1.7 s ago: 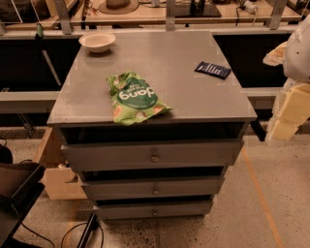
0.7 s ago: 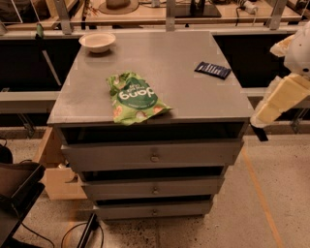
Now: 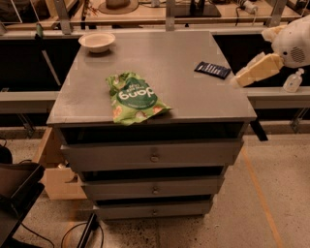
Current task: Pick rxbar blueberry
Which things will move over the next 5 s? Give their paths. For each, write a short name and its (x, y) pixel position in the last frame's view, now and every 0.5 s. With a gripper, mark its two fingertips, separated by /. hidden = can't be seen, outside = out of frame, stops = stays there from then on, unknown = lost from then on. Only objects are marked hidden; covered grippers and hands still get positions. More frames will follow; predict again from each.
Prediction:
robot gripper: (232, 84)/(263, 33) (226, 79)/(254, 34) (220, 74)/(245, 35) (212, 72)/(236, 38) (207, 74)/(229, 41) (204, 77)/(224, 46) (203, 82)/(222, 52) (203, 83)/(216, 59) (203, 81)/(210, 63) (202, 79)/(208, 65) (202, 78)/(207, 67)

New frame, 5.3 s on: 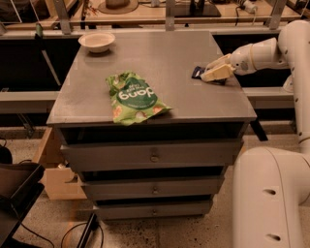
dark blue rxbar blueberry bar: (209, 76) (209, 76) (209, 76) (209, 75) (210, 73) (211, 68) (215, 57) (212, 50) (207, 46) (198, 41) (187, 39)
robot gripper: (202, 78)/(206, 67) (202, 78)/(206, 67) (202, 78)/(206, 67) (202, 77)/(206, 67) (202, 76)/(207, 65) (204, 71)/(208, 61) (207, 60)/(213, 50) (205, 53)/(212, 43) (199, 48)/(205, 39) (189, 43)/(195, 35) (176, 40)/(183, 32)

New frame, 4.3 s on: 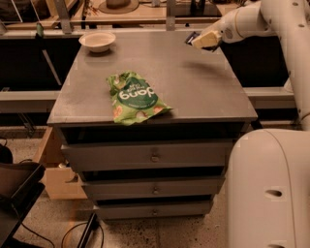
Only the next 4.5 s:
dark blue rxbar blueberry bar: (202, 42) (191, 40) (179, 37) (170, 35) (164, 34) (158, 32) (148, 31) (143, 33) stops
robot gripper: (193, 44)/(199, 36) (180, 41)/(187, 33) (167, 38)/(174, 30) (157, 35)/(164, 28) (151, 33)/(158, 27) (144, 32)/(152, 26) (134, 31)/(142, 25) (129, 32)/(138, 26) stops

